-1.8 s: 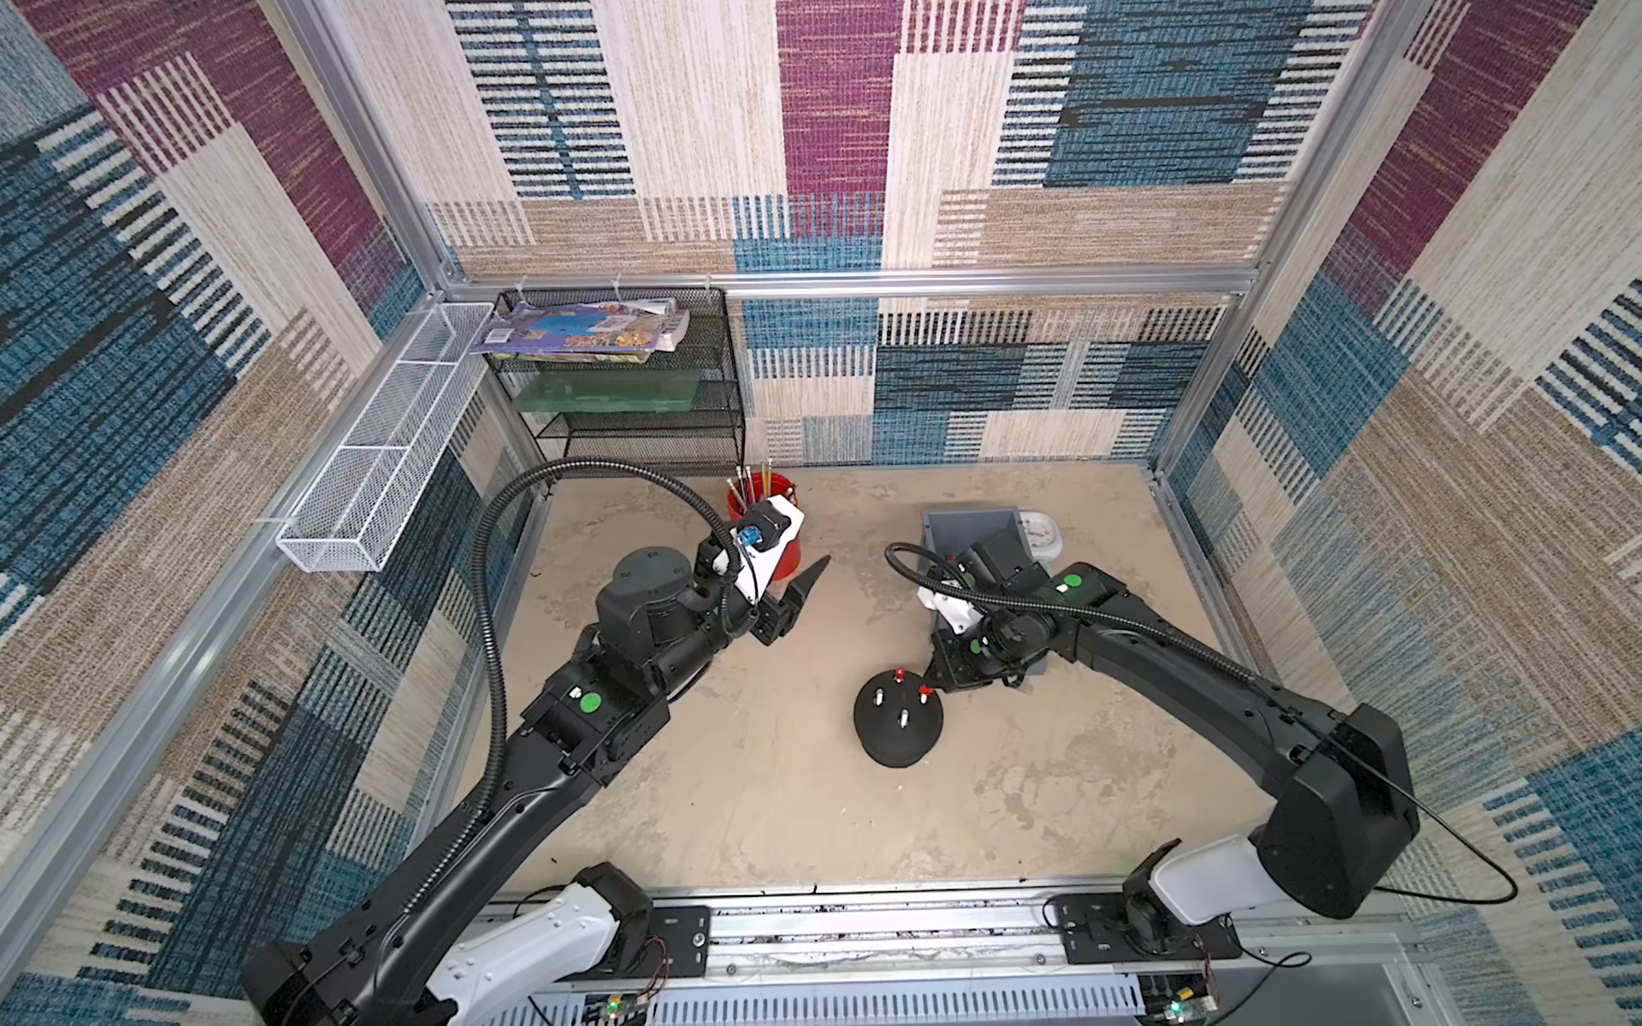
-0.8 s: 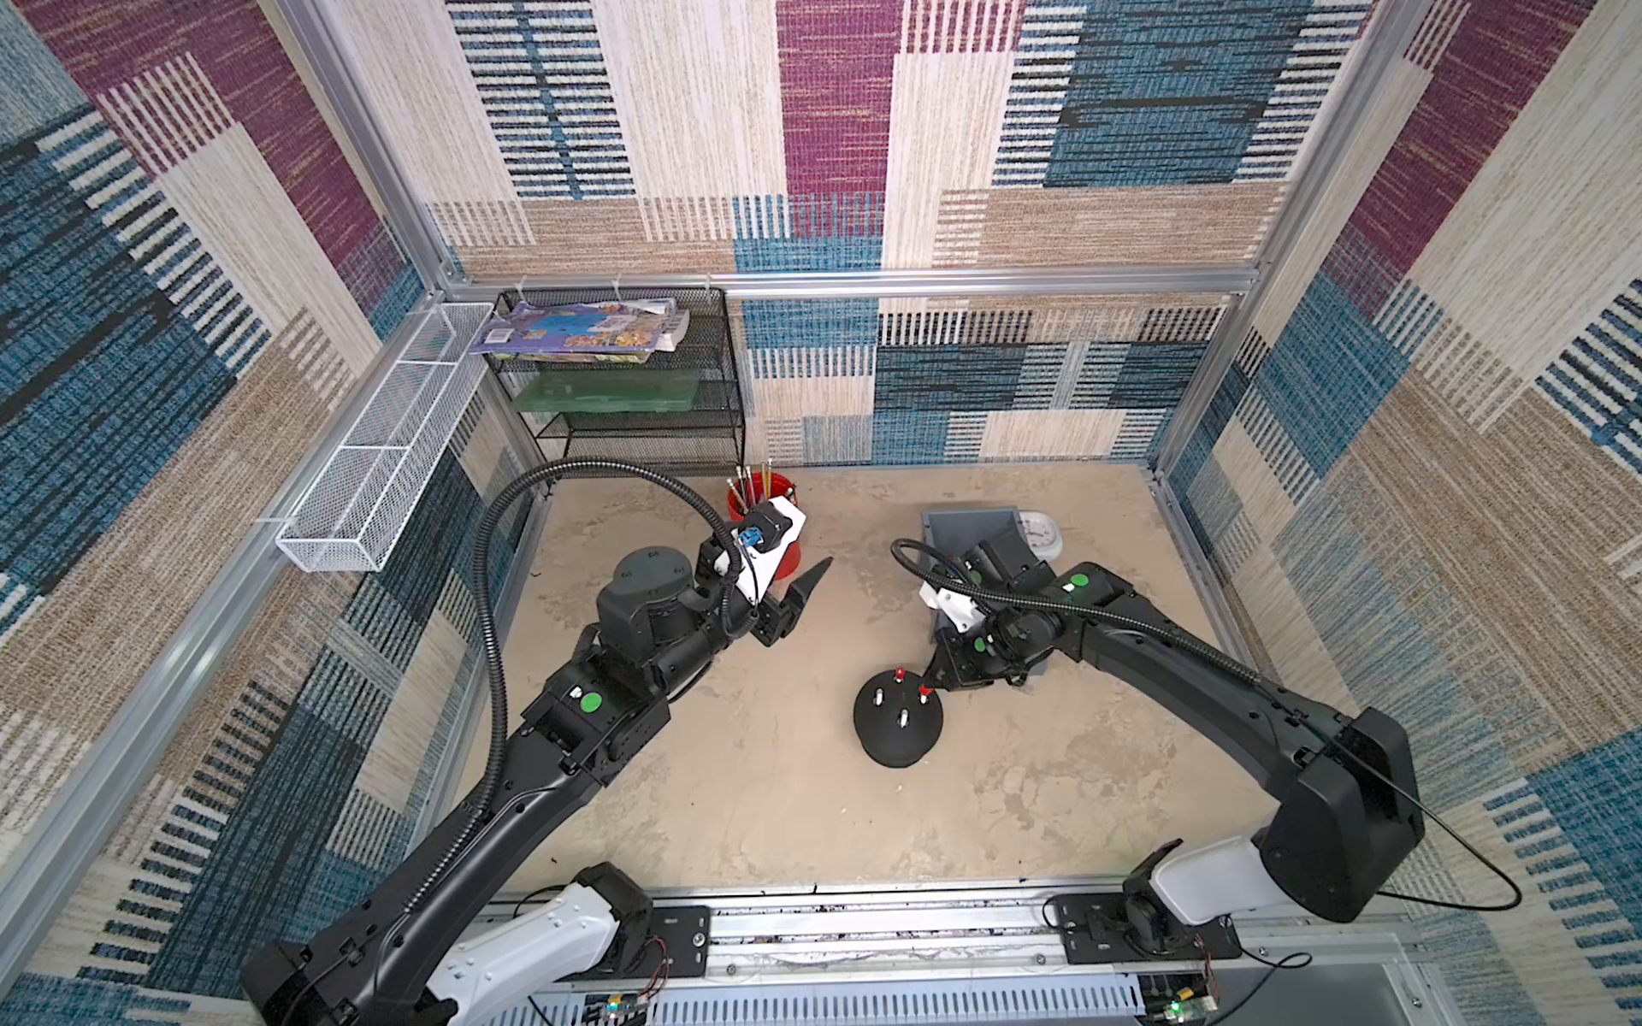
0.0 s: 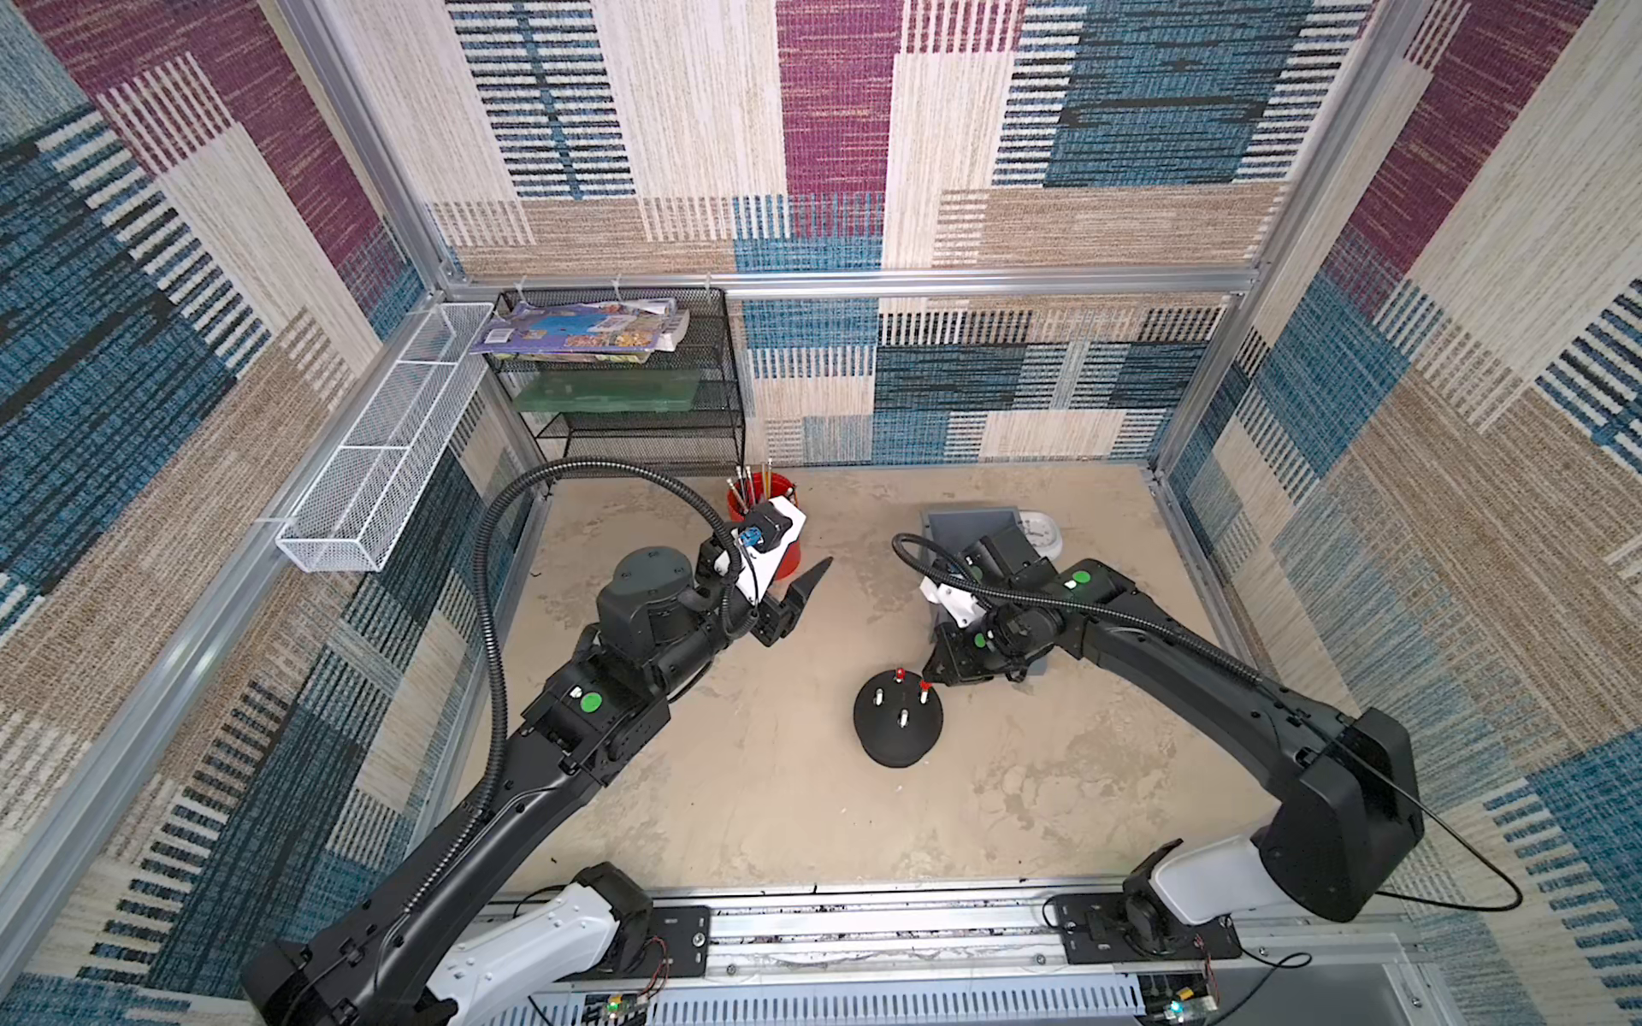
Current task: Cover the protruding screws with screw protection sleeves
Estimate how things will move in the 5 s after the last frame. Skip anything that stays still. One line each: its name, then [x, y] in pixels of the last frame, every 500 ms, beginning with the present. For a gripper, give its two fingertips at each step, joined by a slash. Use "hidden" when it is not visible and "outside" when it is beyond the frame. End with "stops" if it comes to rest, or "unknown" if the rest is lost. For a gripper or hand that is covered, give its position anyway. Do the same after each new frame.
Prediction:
robot's left gripper: [784, 522]/[827, 559] [785, 522]/[827, 560] [785, 522]/[828, 560] [785, 522]/[828, 560] [785, 522]/[828, 560] [785, 522]/[828, 560] [785, 522]/[828, 560] [815, 536]/[854, 572] [830, 545]/[867, 580] stops
robot's right gripper: [927, 676]/[927, 676] [928, 678]/[929, 678] [928, 678]/[928, 677] [928, 679]/[929, 679] [927, 684]/[927, 684] [924, 686]/[924, 685] [915, 679]/[932, 676] [987, 586]/[1007, 588] [971, 590]/[982, 591] [963, 600]/[973, 601] [960, 605]/[968, 605]

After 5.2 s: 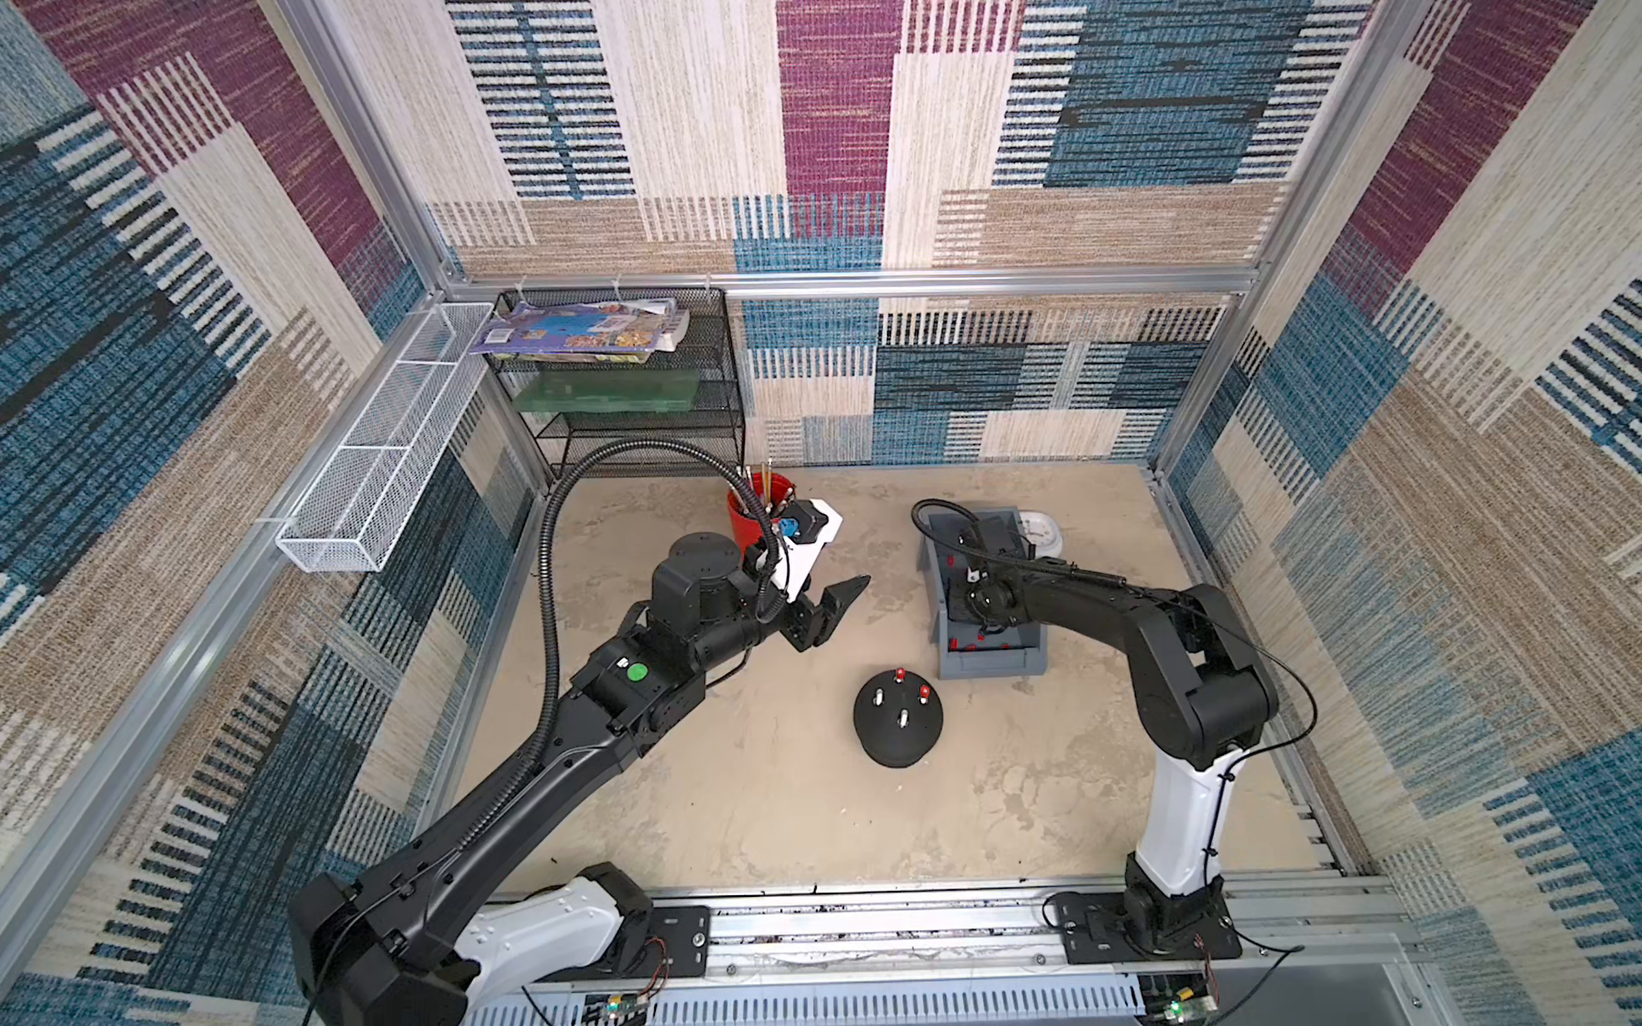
red screw sleeve: hidden hidden hidden hidden [983, 610] [942, 603] [916, 608] [902, 636] stops
robot's left gripper: [828, 543]/[866, 579] [830, 544]/[867, 580] [831, 545]/[868, 581] [832, 545]/[869, 581] [836, 546]/[873, 581] [843, 548]/[877, 582] [882, 612]/[895, 645] [889, 624]/[894, 638] [895, 636]/[899, 652] stops
robot's right gripper: [961, 605]/[970, 606] [963, 602]/[974, 604] [967, 601]/[969, 601] [980, 606]/[980, 606] [982, 608]/[983, 608] [941, 601]/[941, 600] [915, 612]/[915, 611] [906, 641]/[906, 640] [900, 640]/[900, 640] [900, 643]/[901, 642] [900, 642]/[902, 626]

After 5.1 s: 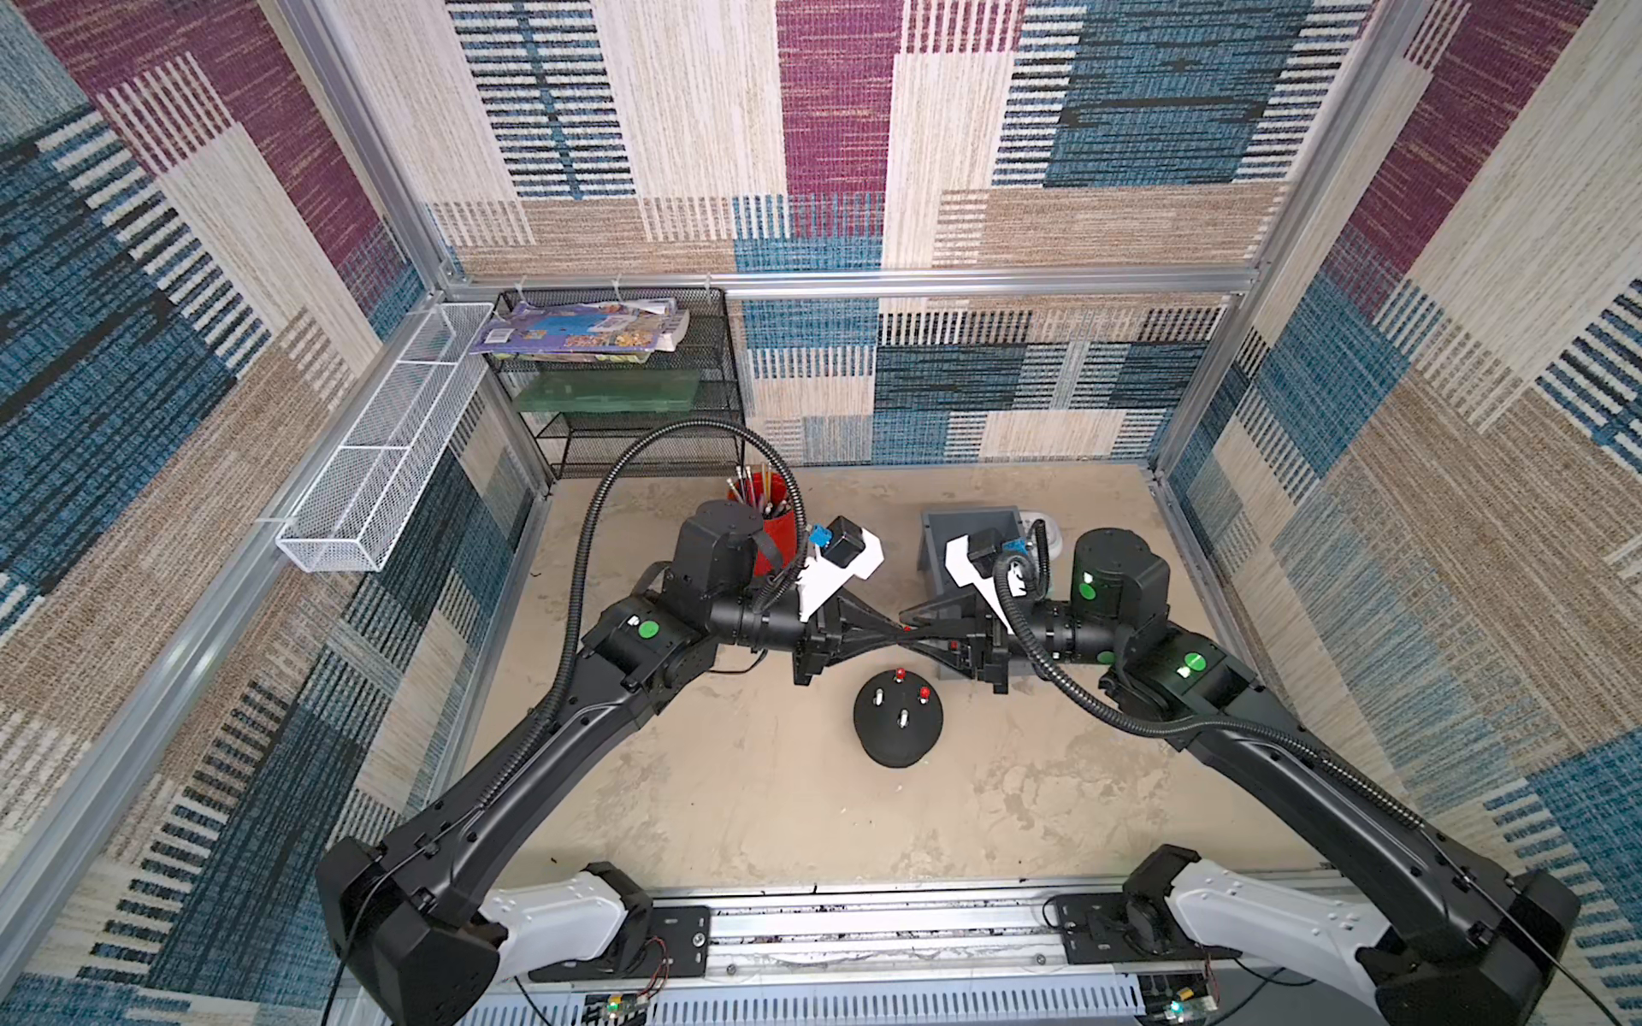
red screw sleeve: [908, 636] [893, 596] [866, 571] [825, 738] [744, 708] hidden hidden hidden hidden hidden hidden
robot's left gripper: [899, 633]/[900, 635] [885, 609]/[886, 611] [854, 516]/[855, 519] [819, 480]/[820, 483] [727, 563]/[745, 564] [670, 656]/[690, 650] [675, 672]/[690, 666] [683, 685]/[693, 681] stops
robot's right gripper: [899, 636]/[901, 618] [907, 613]/[909, 588] [910, 565]/[907, 541] [907, 505]/[910, 479] [836, 640]/[843, 628] [818, 646]/[825, 637] [813, 653]/[819, 644] stops

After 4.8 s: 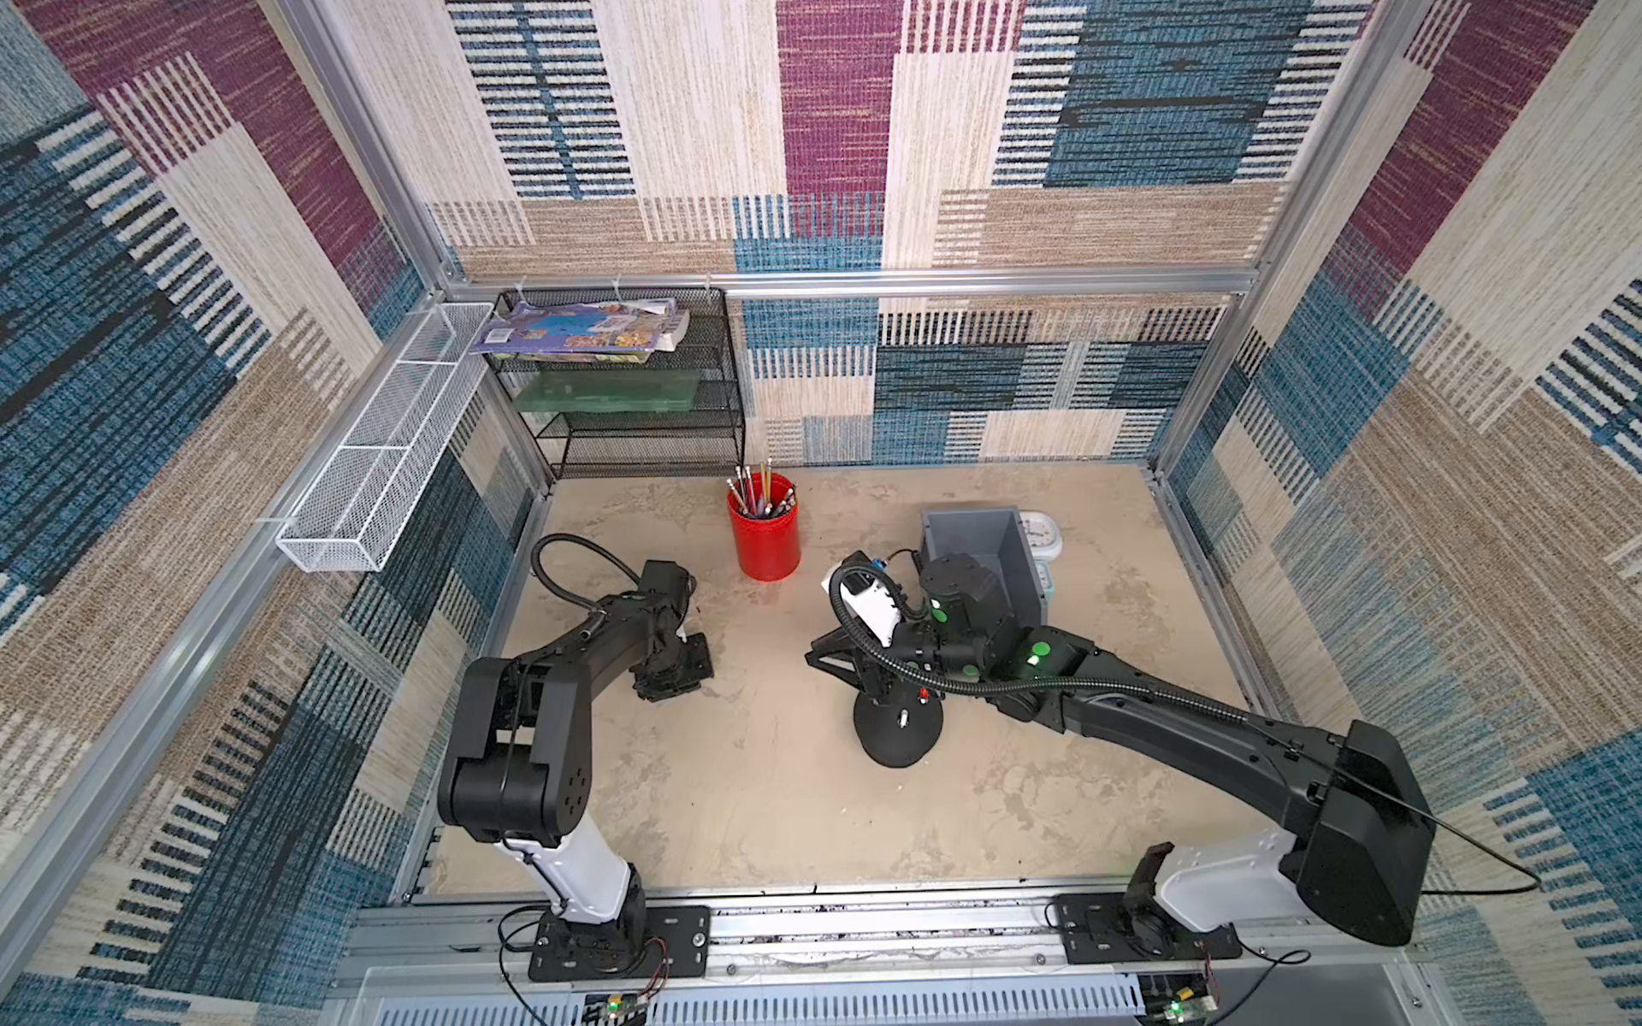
red screw sleeve: hidden hidden hidden [767, 517] [806, 587] [809, 602] [809, 614] [808, 618] stops
robot's left gripper: [690, 688]/[696, 686] [691, 692]/[695, 691] [693, 587]/[694, 587] [772, 517]/[773, 517] [809, 590]/[809, 591] [812, 611]/[812, 612] [810, 618]/[810, 619] stops
robot's right gripper: [807, 659]/[813, 649] [807, 658]/[812, 649] [827, 575]/[833, 564] [870, 553]/[872, 531] [845, 598]/[844, 574] [821, 616]/[819, 593] [808, 621]/[806, 607] [810, 626]/[807, 611] [806, 621]/[805, 616] stops

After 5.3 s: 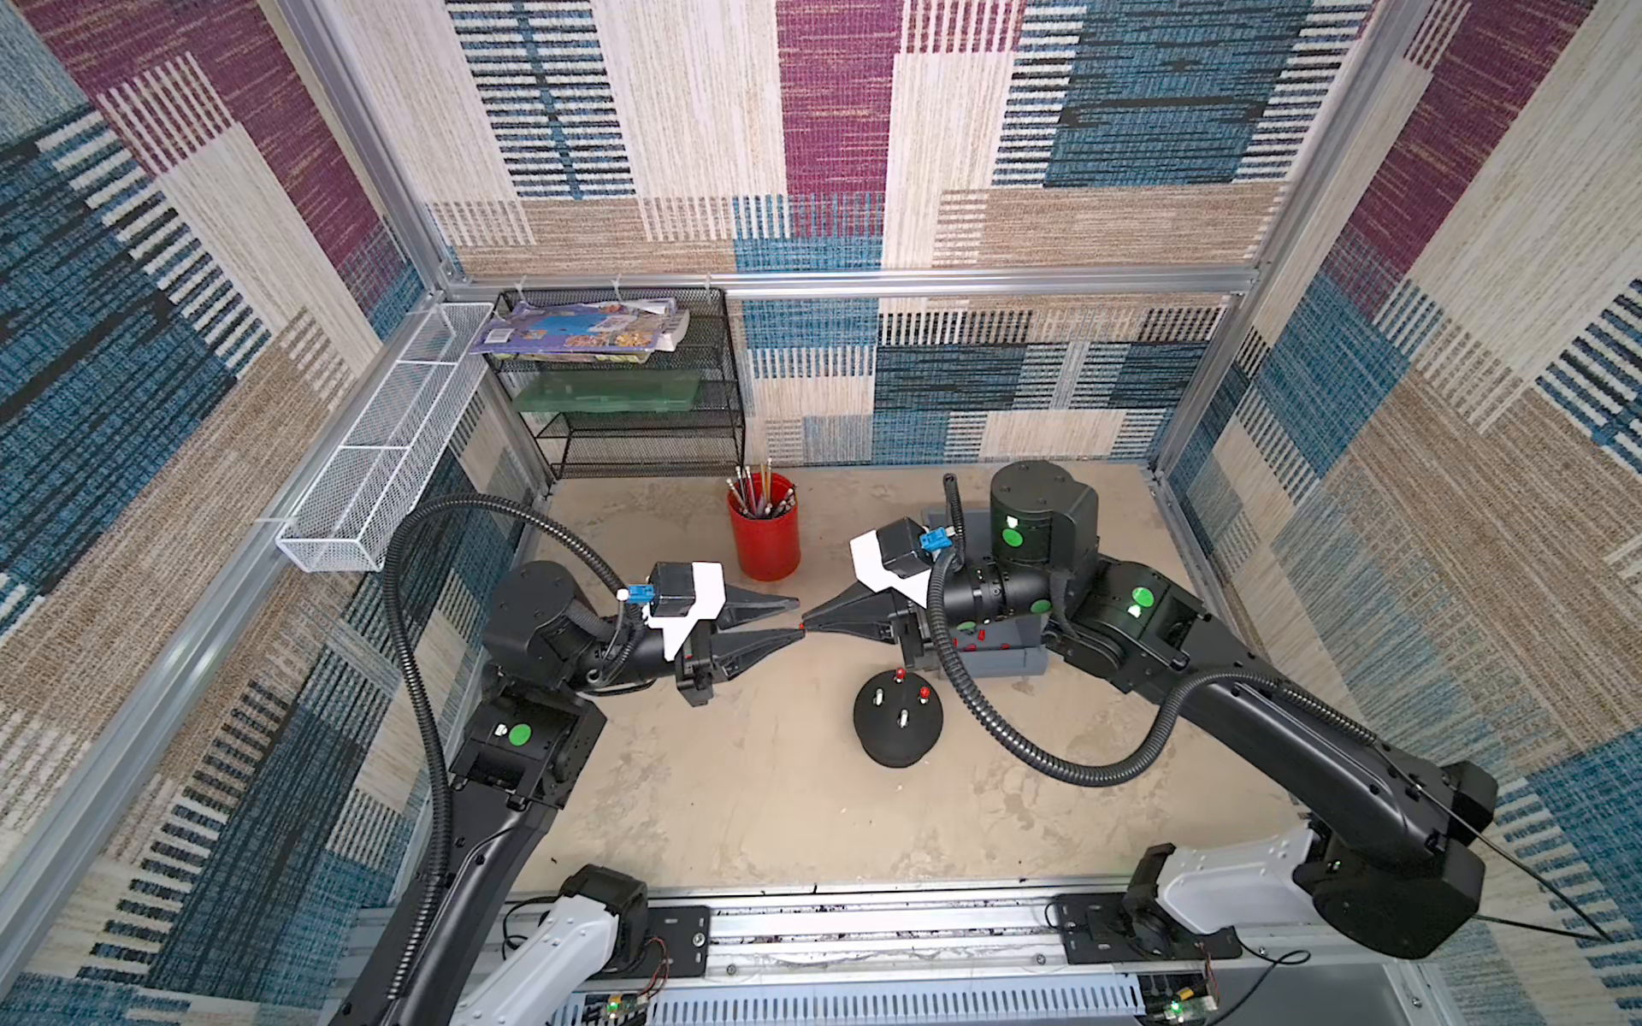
red screw sleeve: [806, 626] [861, 625] [891, 679] [906, 699] stops
robot's right gripper: [805, 623]/[805, 622] [863, 619]/[863, 619] [897, 692]/[897, 691] stops

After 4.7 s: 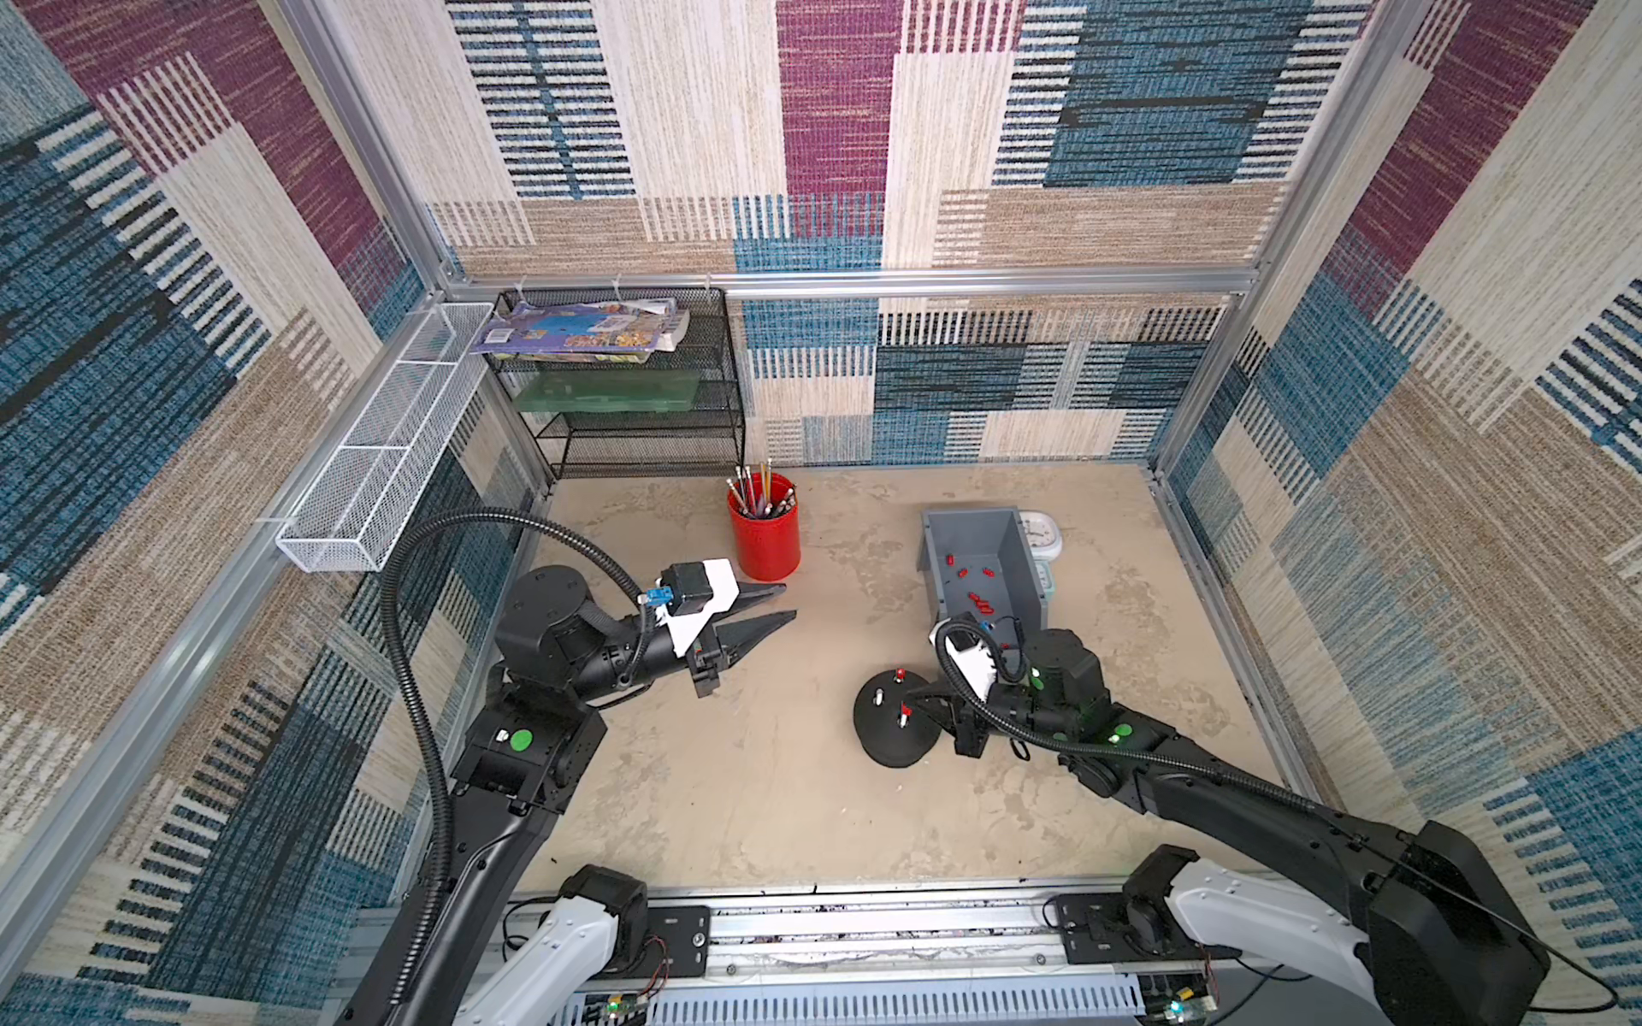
robot's left gripper: [785, 590]/[793, 611] [785, 590]/[793, 611] [784, 590]/[793, 612] [784, 590]/[792, 612] [802, 542]/[813, 559] stops
robot's right gripper: [905, 700]/[905, 700] [904, 701]/[904, 701] [897, 710]/[897, 710] [896, 717]/[904, 702] [949, 559]/[971, 557] [968, 577]/[981, 579] [956, 594]/[970, 595] [943, 603]/[955, 606] [935, 605]/[947, 609] stops

